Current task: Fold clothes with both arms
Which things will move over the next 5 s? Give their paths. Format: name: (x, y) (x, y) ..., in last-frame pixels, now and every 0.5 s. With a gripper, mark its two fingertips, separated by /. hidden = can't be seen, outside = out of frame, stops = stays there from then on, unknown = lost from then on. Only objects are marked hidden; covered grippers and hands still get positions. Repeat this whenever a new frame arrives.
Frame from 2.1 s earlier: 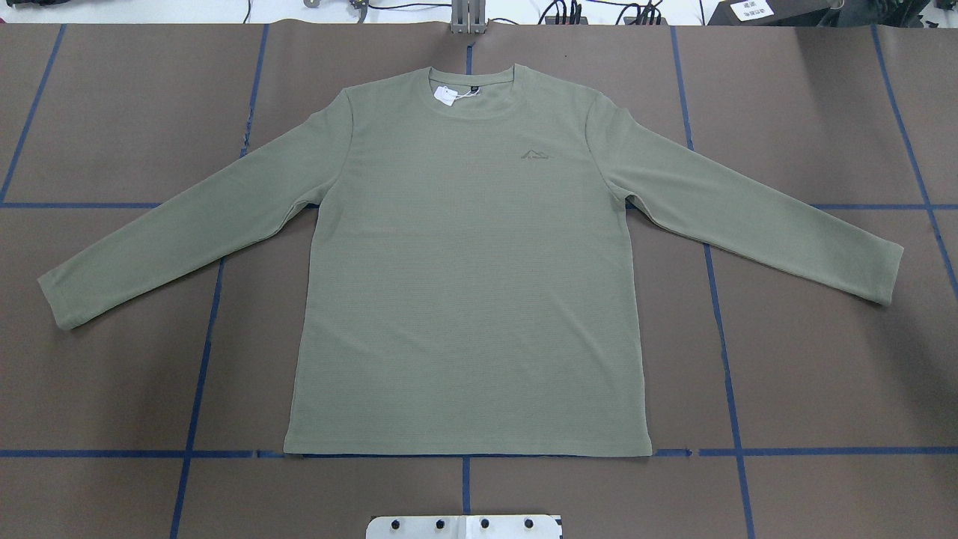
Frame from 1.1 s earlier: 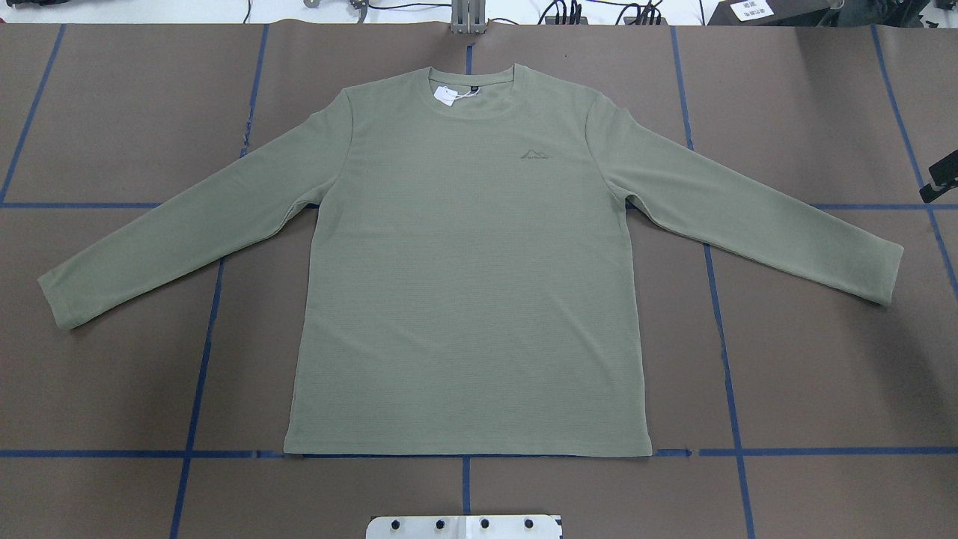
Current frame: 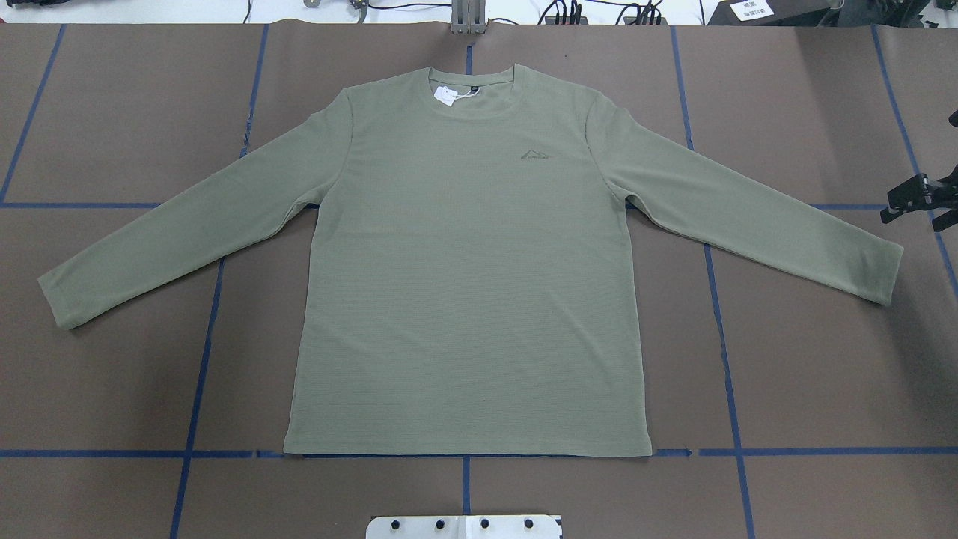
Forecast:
green long-sleeve shirt: (470, 258) (470, 258) (470, 258) (470, 258) (470, 258) (466, 257) (460, 256) (450, 256) (434, 257) (428, 261) (427, 262)
robot's right gripper: (882, 220)/(931, 227) (885, 231)/(928, 241) (877, 238)/(920, 248) (871, 246)/(911, 254) (878, 250)/(899, 254) (880, 243)/(882, 244) (847, 214)/(848, 215) (714, 162)/(715, 163) (500, 107)/(501, 108) (366, 124)/(367, 124) (330, 142)/(331, 143)

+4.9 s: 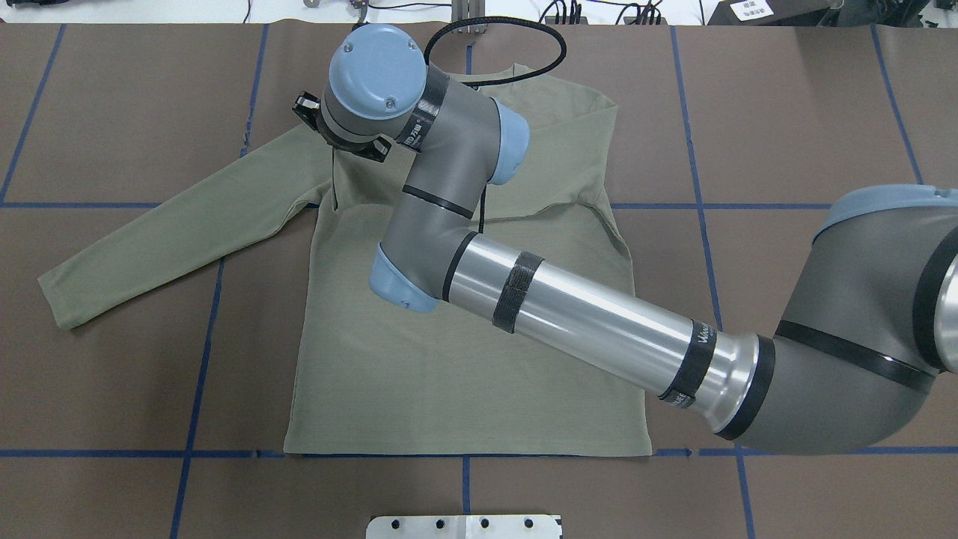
robot's left gripper: outside outside outside outside outside/(34, 233) (13, 257)/(58, 255) (23, 267)/(65, 266) (33, 276)/(71, 275) (35, 279)/(68, 279) (47, 280)/(62, 280) (69, 267)/(70, 267)
robot's right gripper: (334, 141)/(335, 142) (325, 145)/(328, 146) (290, 121)/(327, 142) (318, 101)/(372, 135) (494, 81)/(540, 119) (617, 73)/(660, 114) (632, 76)/(674, 116) stops

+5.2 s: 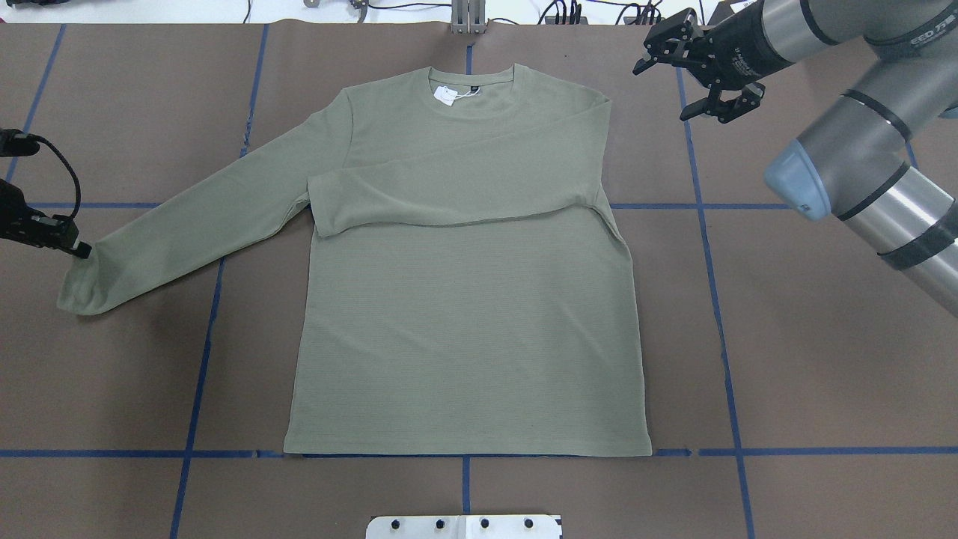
green long-sleeve shirt: (430, 262) (446, 261) (457, 261) (467, 265) stops
robot's left gripper: (87, 254)/(88, 254) (175, 189)/(176, 189) (299, 101)/(300, 100) (451, 94)/(452, 93) (545, 132)/(546, 131) (598, 155)/(599, 155) (608, 165)/(628, 157) (603, 167)/(658, 140) (506, 184)/(558, 162) (386, 199)/(440, 187) (353, 206)/(405, 195)
robot's right gripper: (637, 72)/(680, 114) (698, 63)/(738, 109) (735, 66)/(775, 112) (783, 64)/(822, 109) (798, 70)/(838, 114) (807, 74)/(846, 118) (809, 74)/(848, 118) (800, 69)/(840, 113) (736, 124)/(776, 165) (670, 246)/(714, 284) (621, 345)/(668, 380)

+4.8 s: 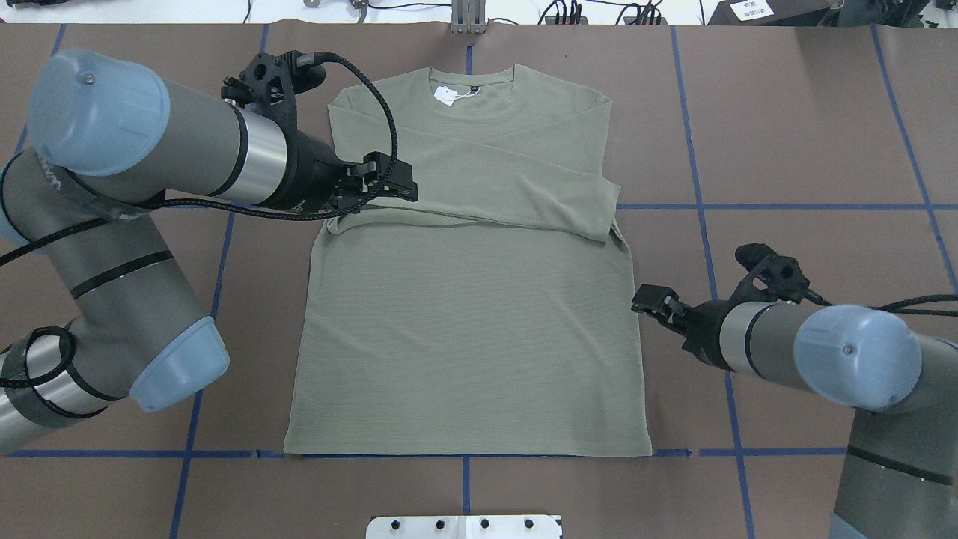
robot's left gripper: (361, 204)/(414, 193) (349, 207)/(402, 196) (347, 208)/(401, 196) (345, 209)/(399, 197) (344, 209)/(399, 198) (345, 209)/(399, 198) (340, 217)/(394, 203) (318, 300)/(368, 279) (297, 392)/(348, 368) (272, 447)/(321, 424) (272, 460)/(316, 441)
robot's right gripper: (636, 308)/(682, 343) (608, 384)/(656, 418) (610, 411)/(652, 442) (617, 424)/(659, 454) (621, 429)/(659, 455) (628, 436)/(649, 451) (634, 441)/(636, 442) stops

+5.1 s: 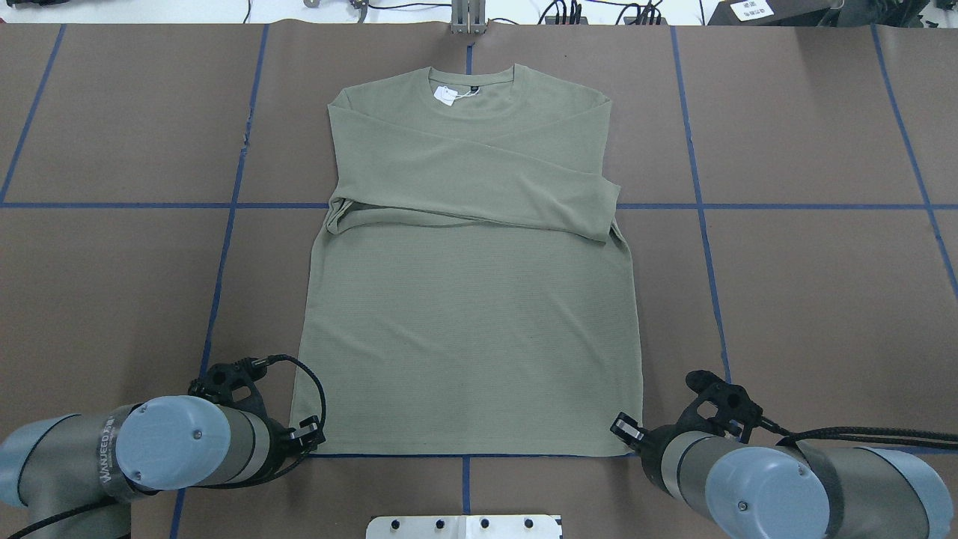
green long-sleeve shirt: (470, 268) (470, 268) (471, 273) (471, 298) (470, 301) (469, 263) (467, 234) (465, 219) (463, 209) stops
robot's left gripper: (273, 460)/(315, 441) (289, 454)/(299, 449) (299, 456)/(300, 455) (289, 514)/(291, 513) (298, 526)/(300, 525) (311, 392)/(313, 391) (299, 257)/(300, 256) (302, 179)/(304, 178) (299, 141)/(300, 141) (307, 135)/(308, 134) (306, 137)/(308, 136)
robot's right gripper: (632, 440)/(633, 442) (632, 440)/(634, 442) (633, 441)/(635, 442) (656, 461)/(658, 462) (667, 454)/(669, 456) (672, 361)/(674, 362) (639, 247)/(641, 248) (619, 167)/(621, 168) (602, 136)/(603, 137) stops

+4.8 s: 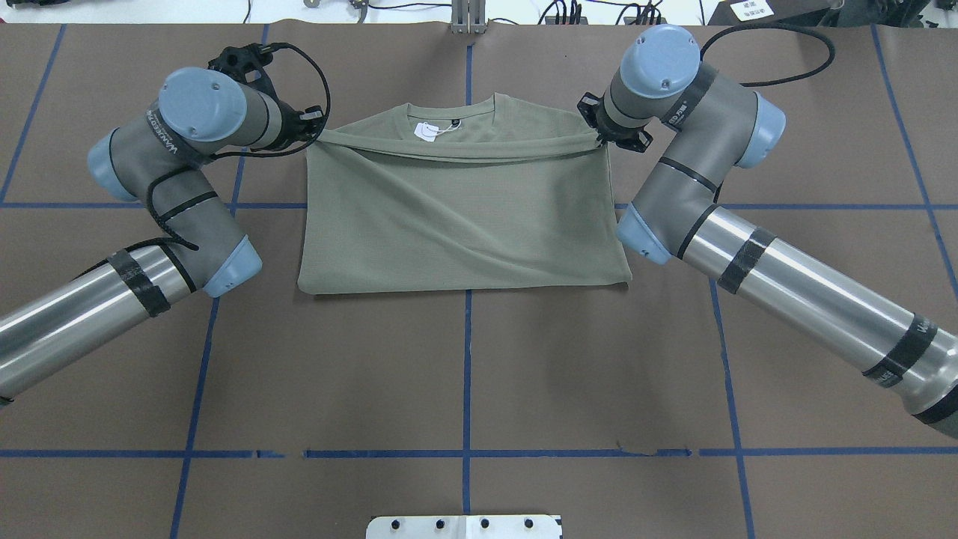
robot's right gripper: (602, 139)/(603, 140) (600, 131)/(602, 132) (596, 120)/(598, 121) (596, 106)/(597, 107) (597, 111)/(598, 112) (595, 113)/(597, 115) (580, 101)/(602, 117) (602, 143)/(630, 167) (613, 203)/(644, 238) (606, 227)/(636, 261) (604, 242)/(633, 272)

